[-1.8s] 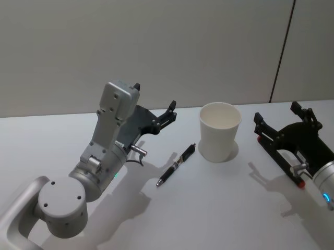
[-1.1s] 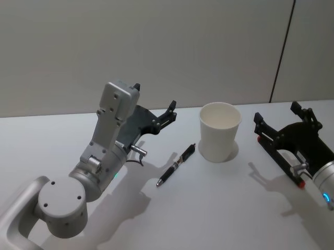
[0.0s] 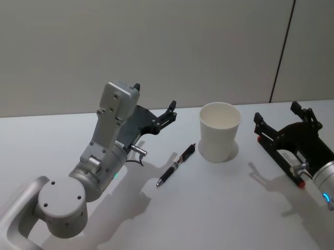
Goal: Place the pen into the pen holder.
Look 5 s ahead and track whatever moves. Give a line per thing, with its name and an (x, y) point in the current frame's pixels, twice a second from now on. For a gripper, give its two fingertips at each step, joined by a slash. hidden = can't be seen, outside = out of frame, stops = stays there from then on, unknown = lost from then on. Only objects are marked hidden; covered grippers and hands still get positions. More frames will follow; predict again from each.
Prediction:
robot's right gripper: (257, 116)/(292, 104) (257, 116)/(292, 104) (257, 116)/(292, 104) (264, 111)/(300, 100) (272, 107)/(306, 95) (267, 116)/(299, 104) (263, 134)/(293, 124) (259, 142)/(288, 134) (258, 147)/(287, 141) (258, 149)/(286, 142) (257, 151)/(285, 141)

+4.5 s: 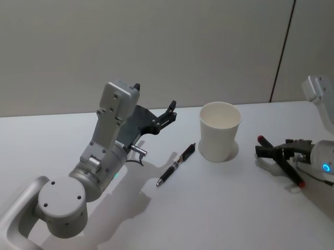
black marker with red ends: (281, 161) (281, 161) (281, 161) (281, 161) (281, 161) (281, 160) (280, 160) (283, 140) (286, 108) (282, 68) (241, 32)
robot's right gripper: (258, 149)/(286, 142) (257, 151)/(285, 141) (255, 152)/(283, 141) (259, 150)/(276, 143) (265, 148)/(271, 146) (266, 148)/(271, 146) (266, 145)/(271, 143) (269, 127)/(275, 124) (275, 94)/(281, 91) (271, 51)/(277, 49) (234, 7)/(241, 5)

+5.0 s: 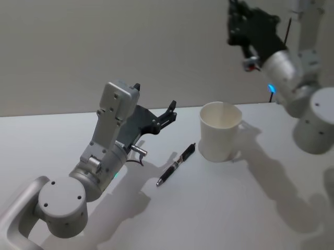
black marker with red ends: (241, 32) (206, 30) (206, 41) (206, 53) (206, 67) (204, 83) (207, 93) (213, 101) (219, 109) (224, 112) (226, 121)
white cup: (220, 132) (220, 132) (220, 132) (220, 132) (220, 132) (220, 132) (220, 132) (220, 132) (224, 134) (228, 135) (230, 134)
robot's right gripper: (234, 7)/(241, 5) (196, 6)/(203, 4) (197, 9)/(204, 7) (198, 26)/(205, 24) (196, 49)/(202, 47) (194, 64)/(200, 62) (197, 74)/(203, 71) (205, 81)/(211, 79) (210, 90)/(216, 88) (216, 94)/(222, 92) (213, 96)/(229, 92)

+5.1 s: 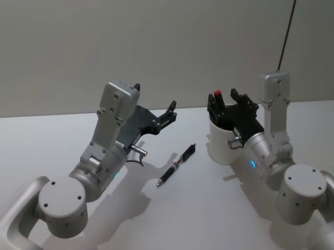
robot's left gripper: (138, 88)/(172, 105) (138, 88)/(172, 105) (138, 88)/(172, 105) (139, 88)/(172, 105) (138, 88)/(172, 105) (142, 95)/(175, 112) (152, 117)/(183, 133) (157, 124)/(188, 139) (162, 126)/(192, 141) stops
robot's right gripper: (212, 96)/(230, 91) (207, 95)/(240, 86) (233, 65)/(270, 58) (278, 59)/(317, 56) (286, 96)/(322, 91) (285, 141)/(319, 133) (287, 177)/(319, 166) (287, 182)/(319, 170) (292, 178)/(325, 167) (296, 149)/(331, 140) (302, 122)/outside

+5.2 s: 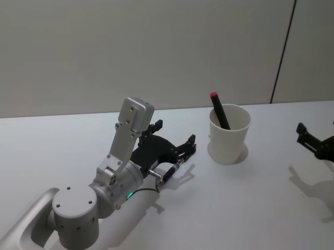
robot's left gripper: (161, 124)/(192, 139) (165, 132)/(195, 147) (165, 134)/(194, 149) (167, 141)/(196, 156) (164, 147)/(193, 162) (163, 148)/(190, 165) (164, 154)/(191, 171) (163, 156)/(189, 173) (163, 157)/(190, 174) (164, 157)/(190, 174) (169, 160)/(189, 173)
robot's right gripper: (300, 126)/outside (292, 143)/(327, 135) (289, 142)/(324, 134) (287, 140)/(322, 132) (285, 141)/(319, 133) (284, 140)/(317, 132) (282, 139)/(316, 132) (279, 141)/(312, 134) (275, 145)/(307, 138) (274, 147)/(306, 140) (274, 147)/(306, 141)

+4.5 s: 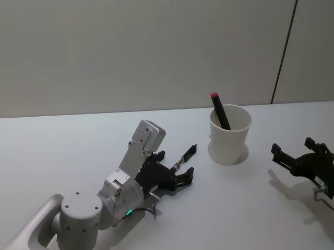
black ballpoint pen: (177, 165) (177, 165) (177, 165) (177, 165) (177, 165) (177, 165) (178, 166) (178, 166) (178, 165) (174, 154) (166, 130)
robot's left gripper: (164, 157)/(190, 174) (169, 160)/(189, 173) (170, 161)/(187, 172) (171, 162)/(185, 171) (172, 162)/(184, 170) (173, 163)/(182, 169) (174, 164)/(181, 169) (174, 165)/(179, 168) (175, 165)/(179, 168) (171, 156)/(175, 158) (163, 130)/(168, 132)

